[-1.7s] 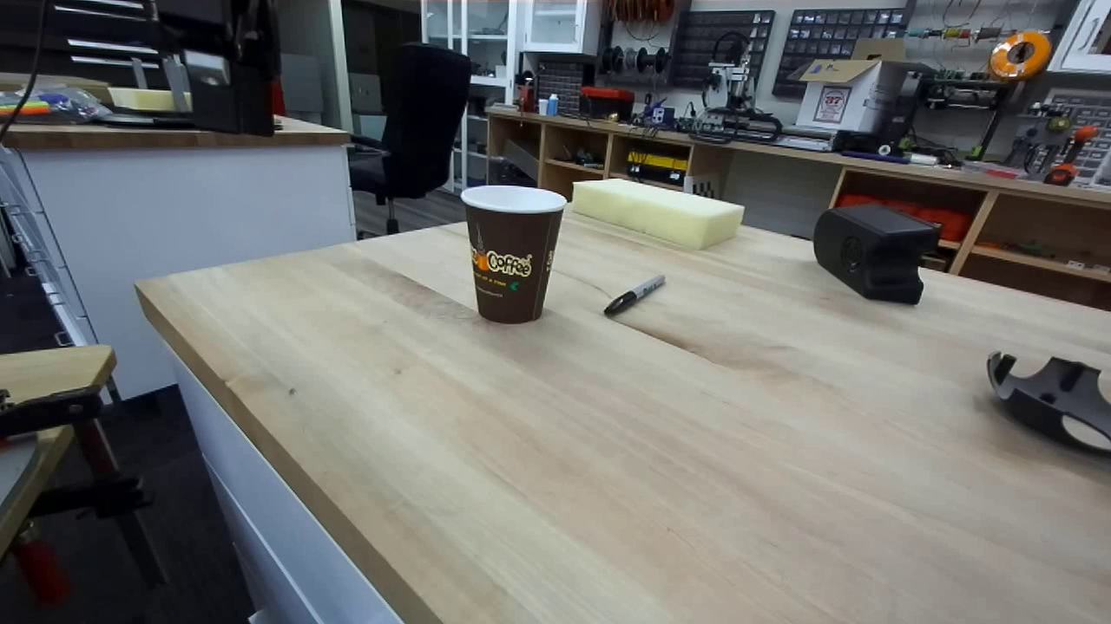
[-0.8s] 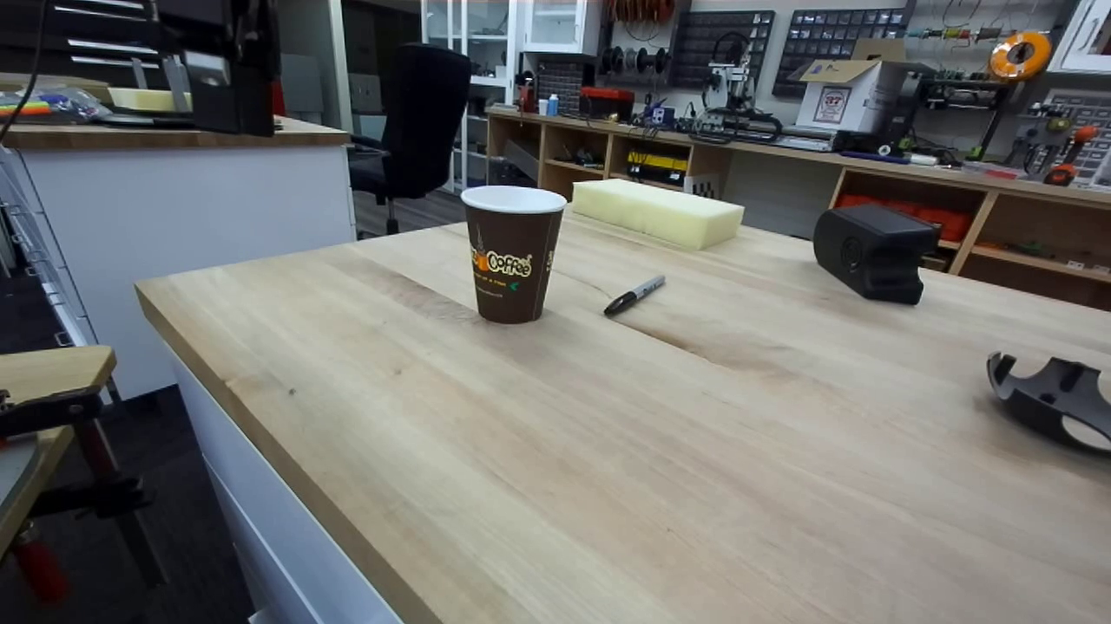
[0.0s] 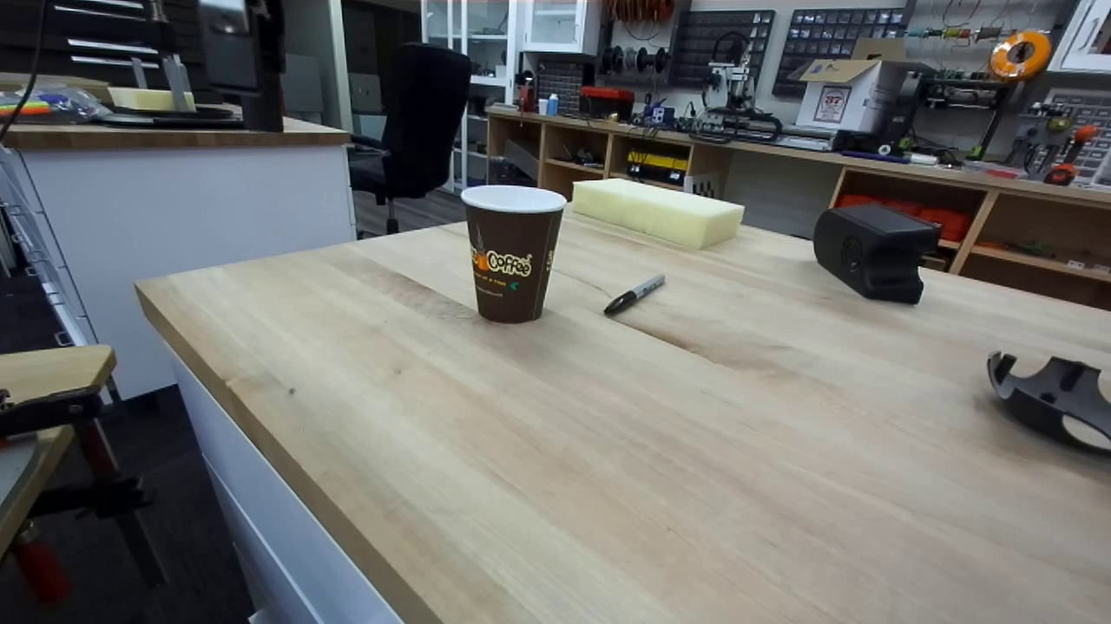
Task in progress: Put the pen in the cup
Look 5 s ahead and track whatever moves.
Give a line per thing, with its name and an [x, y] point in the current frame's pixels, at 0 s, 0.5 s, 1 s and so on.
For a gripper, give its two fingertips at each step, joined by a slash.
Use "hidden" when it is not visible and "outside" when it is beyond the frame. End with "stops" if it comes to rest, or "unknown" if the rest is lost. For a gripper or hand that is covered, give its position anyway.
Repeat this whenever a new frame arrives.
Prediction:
gripper: [244, 90]/[267, 128] outside/[352, 62] [623, 9]/[508, 74] [678, 90]/[569, 124] [681, 118]/[579, 134] [682, 180]/[584, 187] [677, 216]/[588, 212] [681, 243]/[596, 231] [675, 277]/[594, 258] [665, 300]/[586, 278] [652, 314]/[585, 293]

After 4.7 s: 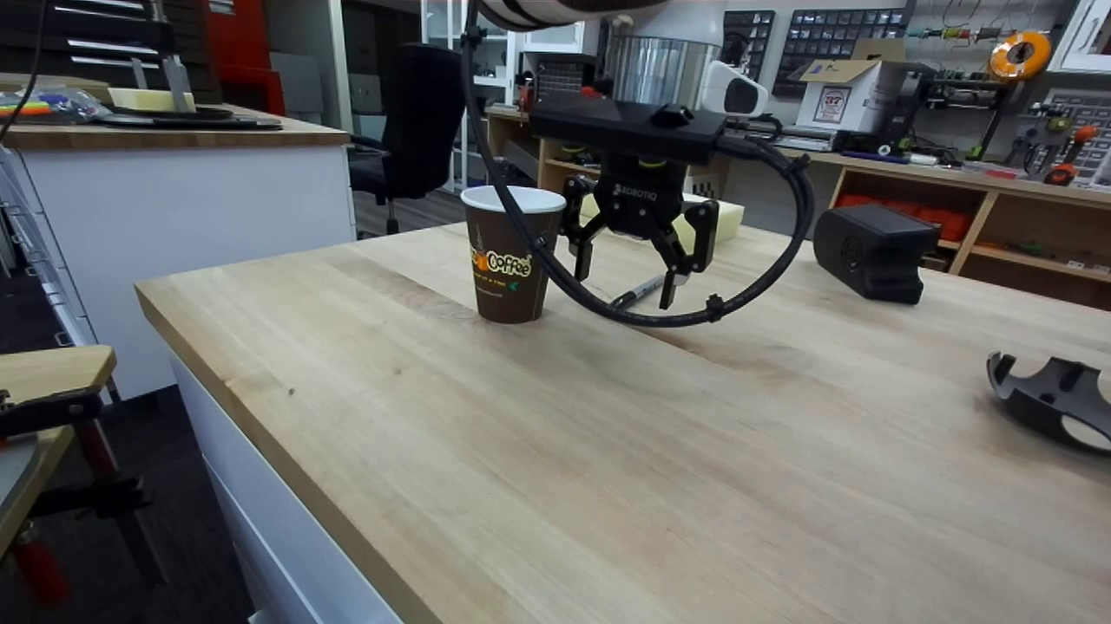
grey marker pen with black cap: [634, 295] [634, 295] [633, 293] [632, 291] [651, 267] [663, 236] [667, 182] [641, 164] [608, 152] [548, 162] [531, 153]
gripper: [662, 306]/[584, 283] [647, 316]/[592, 299] [634, 310]/[617, 305] [633, 306]/[621, 302] [655, 283]/[642, 281] [671, 244]/[658, 243] [676, 190]/[663, 191] [650, 170]/[636, 172] [620, 149]/[606, 151] [553, 167]/[539, 168] [535, 154]/[521, 155]

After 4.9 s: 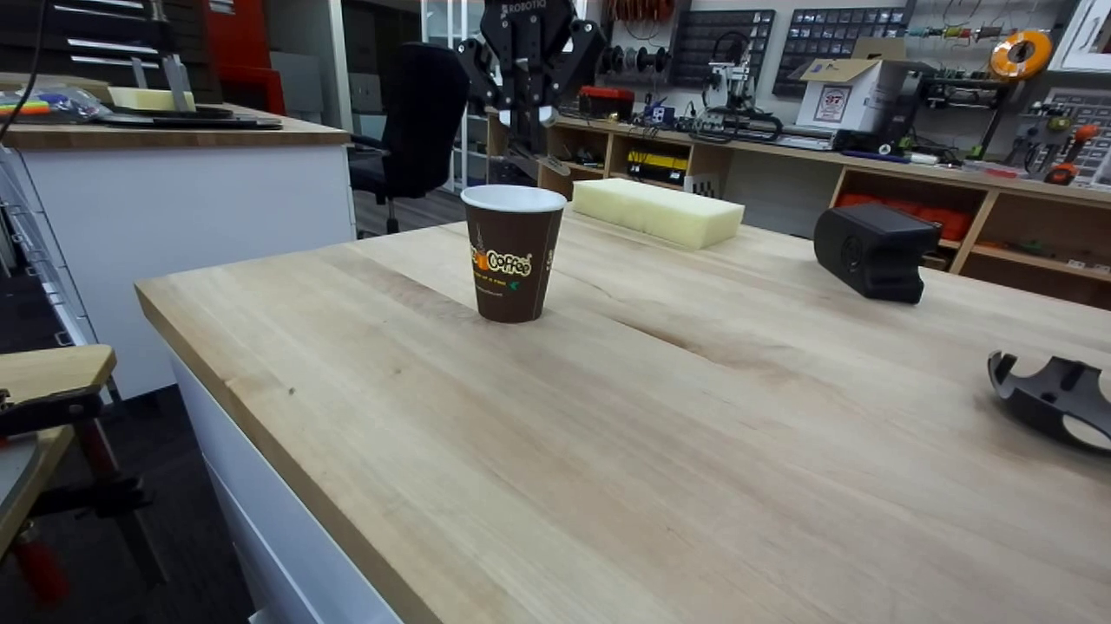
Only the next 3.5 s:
grey marker pen with black cap: [535, 156] [510, 132] [492, 128] [474, 126] [460, 125] [477, 177] [499, 236] [500, 243]
gripper: [537, 156]/[524, 157] [510, 129]/[496, 131] [472, 117]/[458, 120] [456, 114]/[441, 118] [448, 111]/[433, 116] [445, 110]/[421, 117] [480, 87]/[404, 113] outside/[437, 59]

